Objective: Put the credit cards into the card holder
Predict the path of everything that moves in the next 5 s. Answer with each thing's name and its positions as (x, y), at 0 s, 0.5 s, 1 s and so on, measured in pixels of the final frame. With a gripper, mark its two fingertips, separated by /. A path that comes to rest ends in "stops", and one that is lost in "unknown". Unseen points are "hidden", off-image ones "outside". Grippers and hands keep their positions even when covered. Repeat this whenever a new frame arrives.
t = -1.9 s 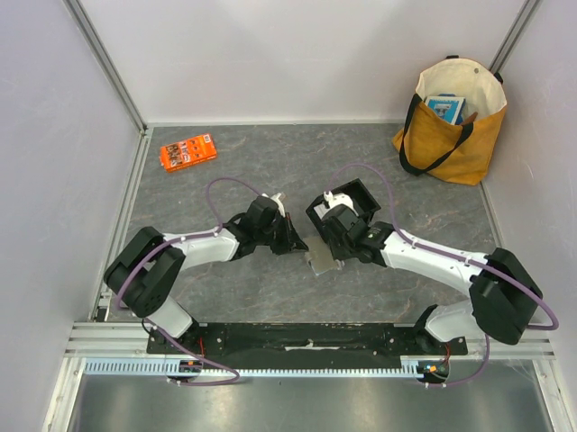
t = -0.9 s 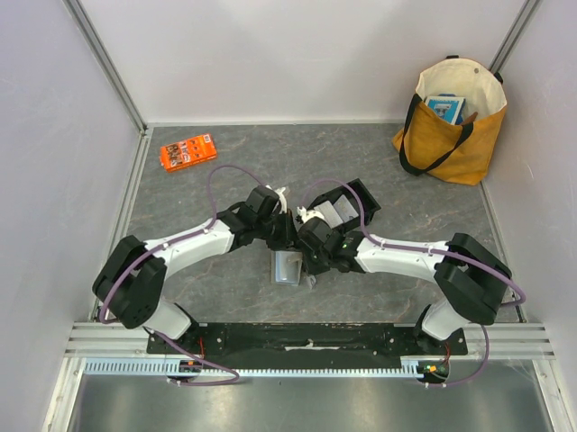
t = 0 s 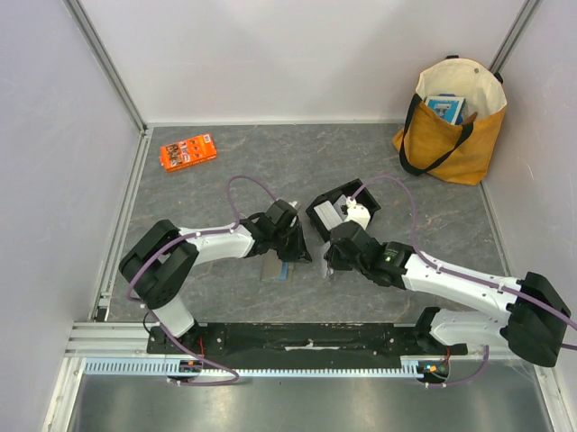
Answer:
grey card holder with clear sleeves: (277, 265) (277, 265) (277, 265) (277, 265) (275, 263) (275, 263) (284, 268) (293, 274) (289, 274) (288, 274) (276, 275)
silver credit card: (325, 262) (326, 263) (326, 262) (325, 262) (325, 262) (325, 262) (318, 262) (308, 264) (303, 271) (302, 272) (299, 267)
robot's left gripper: (309, 260)/(310, 260) (305, 251)/(315, 250) (273, 253)/(298, 251) (270, 259)/(296, 262) (271, 261)/(288, 264) (280, 263)/(280, 263) (291, 255)/(291, 255) (287, 268)/(287, 268) (289, 270)/(290, 270) (285, 269)/(285, 269) (250, 279)/(250, 279)
robot's right gripper: (326, 255)/(326, 255) (329, 258)/(329, 258) (326, 257)/(326, 257) (326, 257)/(326, 257) (326, 256)/(326, 256) (326, 257)/(326, 257) (316, 257)/(316, 257) (305, 260)/(305, 260) (299, 268)/(299, 268) stops

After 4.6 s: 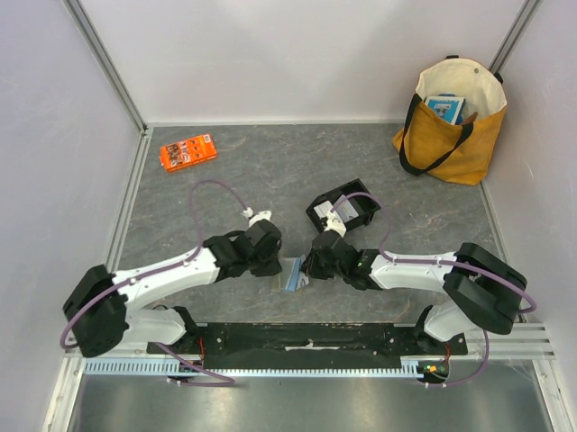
grey card holder with clear sleeves: (288, 274) (273, 275) (275, 277) (278, 276) (278, 277) (282, 276) (283, 276) (285, 275) stops
silver credit card: (302, 272) (298, 266) (294, 261) (288, 266) (282, 259) (270, 269) (270, 270) (285, 267) (302, 265) (301, 257) (295, 260)
robot's left gripper: (280, 269)/(280, 269) (246, 283)/(246, 283) (250, 282)/(250, 282) (257, 280)/(257, 280) (260, 278)/(260, 278) stops
robot's right gripper: (301, 268)/(301, 268) (298, 265)/(298, 265) (293, 258)/(293, 258) (286, 262)/(286, 262) (283, 255)/(283, 255) (270, 263)/(270, 263) (273, 263)/(273, 263) (282, 261)/(282, 261) (304, 262)/(304, 262) (301, 255)/(301, 255) (296, 255)/(296, 255)

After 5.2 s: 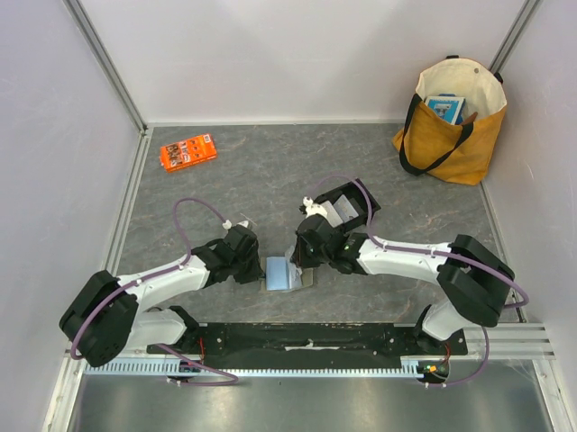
silver credit card: (293, 261) (293, 266) (293, 272) (292, 273) (291, 274) (288, 276) (282, 277) (276, 278) stops
robot's right gripper: (293, 259)/(293, 259) (294, 268)/(294, 268) (291, 268)/(291, 268) (287, 269)/(287, 269) (284, 266)/(291, 267) (281, 269)/(295, 270) (274, 274)/(288, 273) (272, 275)/(279, 274) (272, 270)/(284, 270) (268, 278)/(281, 277) (270, 253)/(290, 250)

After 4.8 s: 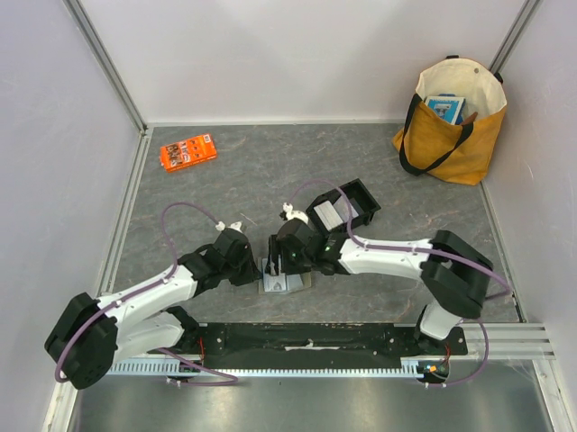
silver credit card: (274, 276) (277, 274) (279, 271) stops
robot's right gripper: (268, 269)/(287, 267) (285, 233)/(306, 230) (318, 195)/(341, 194) (313, 207)/(335, 204) (312, 211)/(334, 208) (313, 209)/(333, 207) (322, 207)/(334, 206) (323, 209)/(344, 207) (322, 215)/(338, 213) (325, 213)/(337, 212) (329, 213)/(336, 212)

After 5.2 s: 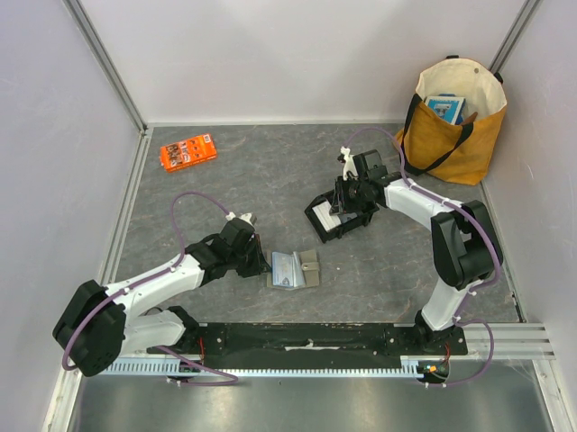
silver credit card: (344, 210) (344, 210) (344, 210) (344, 210) (343, 211) (342, 211) (342, 212) (341, 212) (341, 211) (338, 204) (335, 193)
robot's right gripper: (331, 213)/(335, 212) (338, 207)/(339, 207) (331, 208)/(344, 208) (324, 210)/(338, 211) (325, 213)/(334, 213) (330, 213)/(332, 213) (332, 212)/(332, 212) (338, 209)/(338, 209) (337, 212)/(338, 212) (337, 213)/(337, 213) (336, 194)/(336, 194)

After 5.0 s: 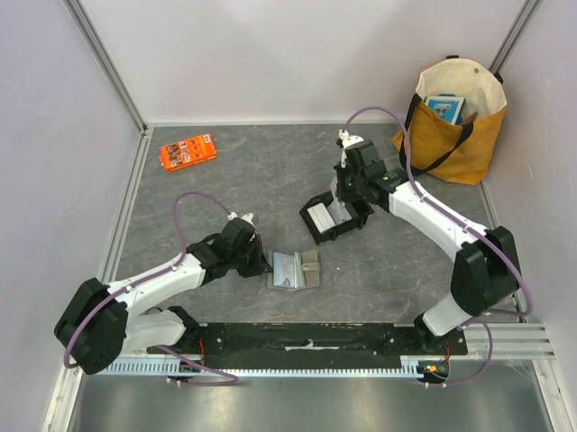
silver credit card: (336, 193) (306, 226) (286, 257) (280, 257) (279, 259) (290, 261) (300, 262) (295, 265) (301, 274) stops
robot's left gripper: (271, 270)/(271, 270) (271, 270)/(271, 270) (270, 271)/(270, 271) (271, 270)/(271, 270) (270, 270)/(270, 270) (270, 272)/(270, 272) (266, 278)/(266, 278) stops
robot's right gripper: (337, 194)/(337, 194) (307, 237)/(307, 237) (284, 260)/(284, 260) (280, 260)/(280, 260) (280, 261)/(280, 261) (290, 259)/(290, 259) (300, 257)/(300, 257) (295, 265)/(295, 265) (298, 274)/(298, 274) stops

